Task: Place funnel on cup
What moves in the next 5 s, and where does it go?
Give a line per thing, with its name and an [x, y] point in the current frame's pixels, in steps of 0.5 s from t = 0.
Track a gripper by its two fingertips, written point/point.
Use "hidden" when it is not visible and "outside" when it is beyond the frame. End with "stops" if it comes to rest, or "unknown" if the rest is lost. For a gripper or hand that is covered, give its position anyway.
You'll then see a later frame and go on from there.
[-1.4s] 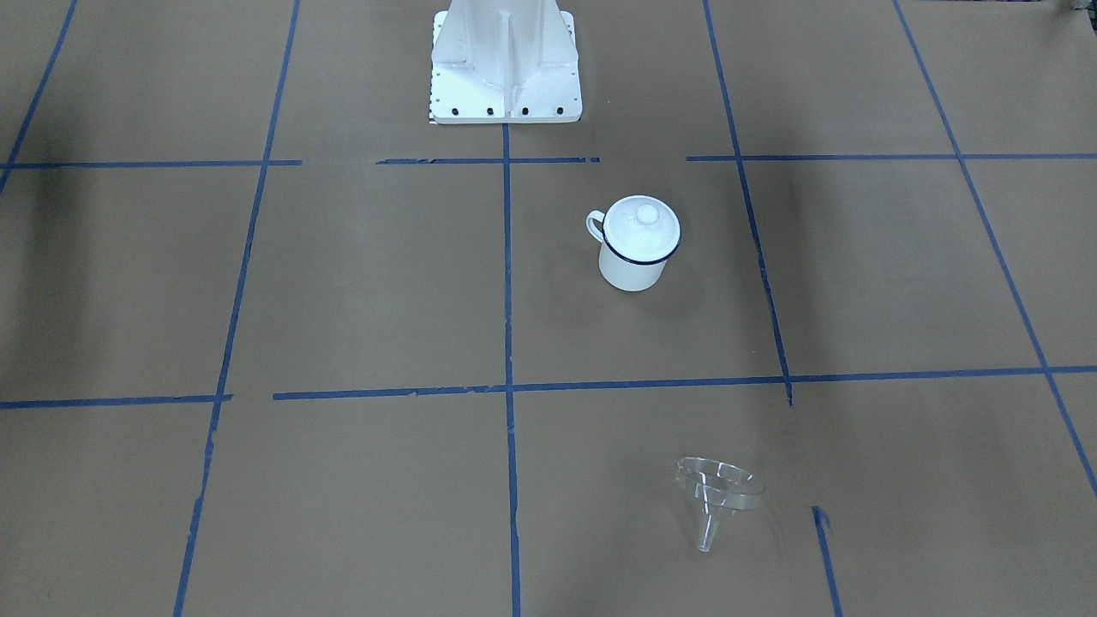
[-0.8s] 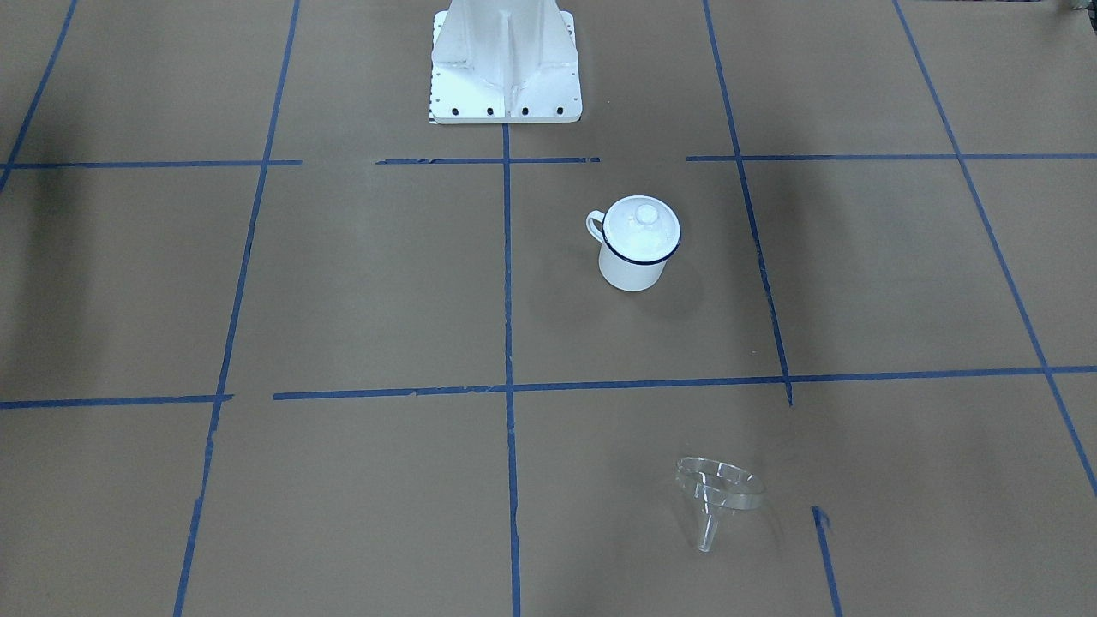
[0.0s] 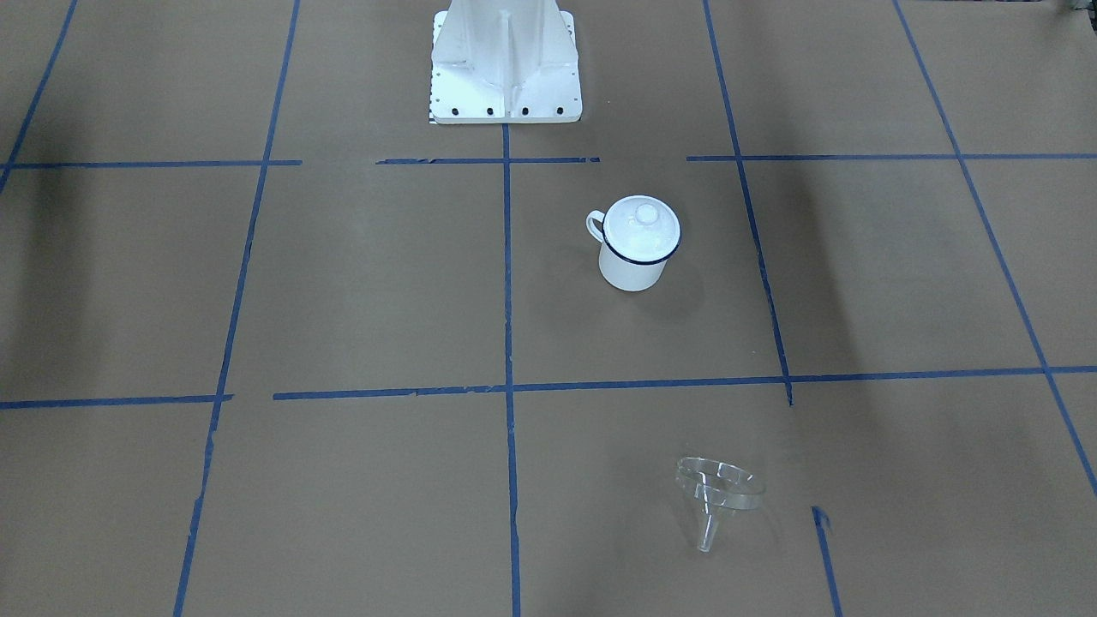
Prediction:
white round lid: [641, 225] [641, 225] [641, 225] [641, 225] [641, 225] [641, 225] [641, 225] [641, 225] [647, 222] [678, 208] [708, 194]
robot's left gripper: outside outside [1003, 258]/[950, 261] [830, 262]/[776, 283] [734, 232]/[682, 257] [694, 209]/[643, 234] [681, 208]/[632, 231] [671, 212]/[626, 233] [656, 219]/[636, 228] [667, 205]/[648, 214] [727, 181]/[708, 190]

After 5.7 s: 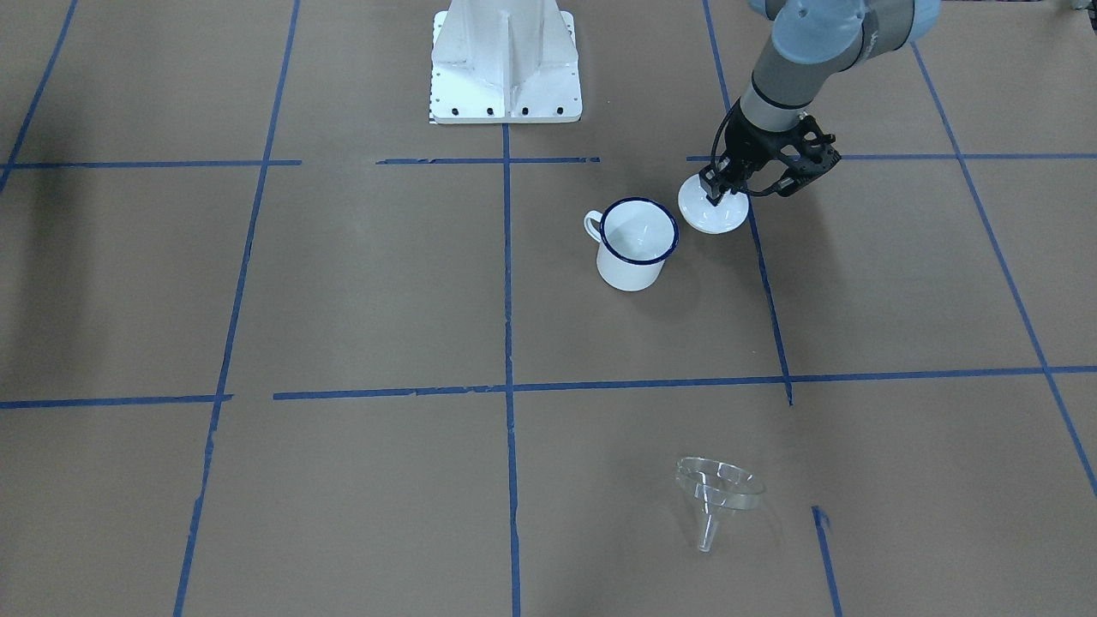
clear plastic funnel: [716, 494] [716, 494] [716, 494] [716, 494] [716, 494] [716, 494] [716, 494] [716, 494] [716, 494] [715, 487] [699, 426]
robot's left gripper: [728, 194]/[712, 204] [729, 207]/[714, 217] [734, 204]/[705, 222] [774, 218]/[739, 245] [823, 294]/[799, 326] [801, 401]/[803, 437] [771, 450]/[788, 488] [748, 470]/[763, 509] [738, 486]/[751, 523] [736, 501]/[742, 520] [730, 507]/[731, 510]

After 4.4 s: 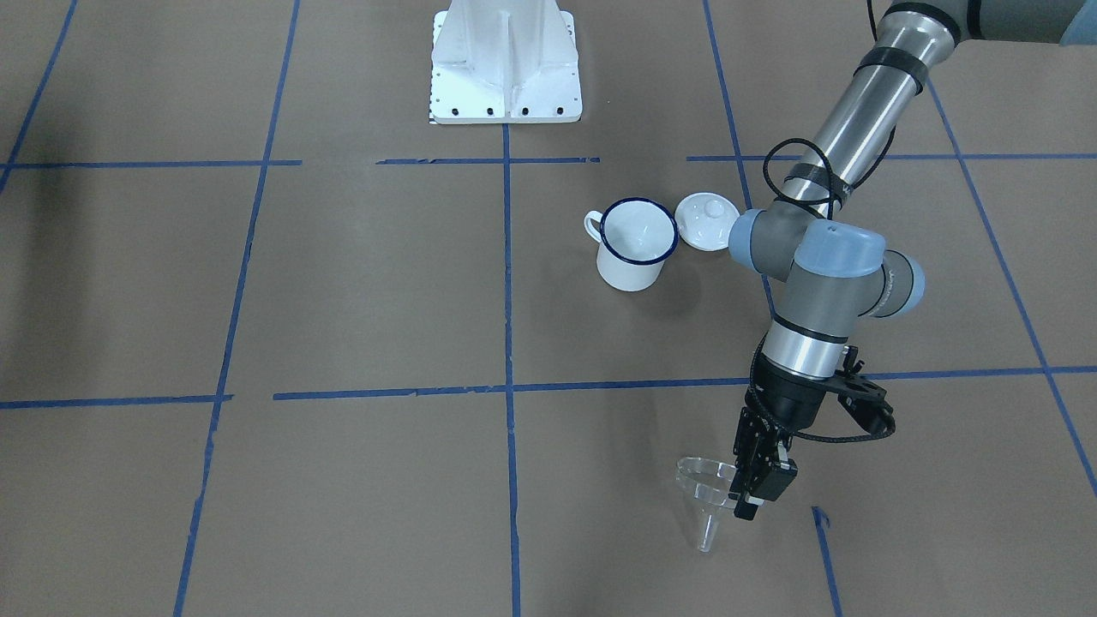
clear plastic funnel: [716, 494] [700, 433] [684, 371] [668, 310] [655, 266] [643, 223] [639, 213] [639, 216] stops
robot's left gripper: [736, 499]/[744, 521] [732, 508]/[733, 510] [704, 485]/[704, 487] [663, 344]/[663, 346] [634, 222]/[632, 225] [616, 235]/[614, 237] [625, 237]/[623, 239] [620, 238]/[618, 240] [619, 240]/[617, 242] stops

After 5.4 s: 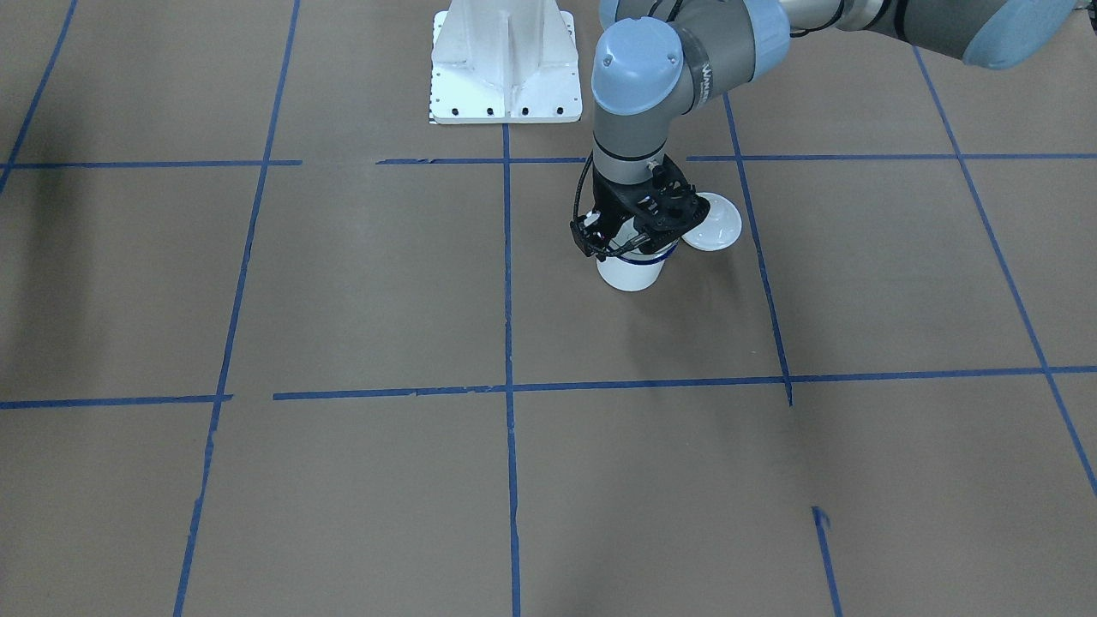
robot's left gripper: [636, 237]/[602, 258] [723, 231]/[660, 255] [931, 240]/[857, 247] outside outside outside outside outside outside stops

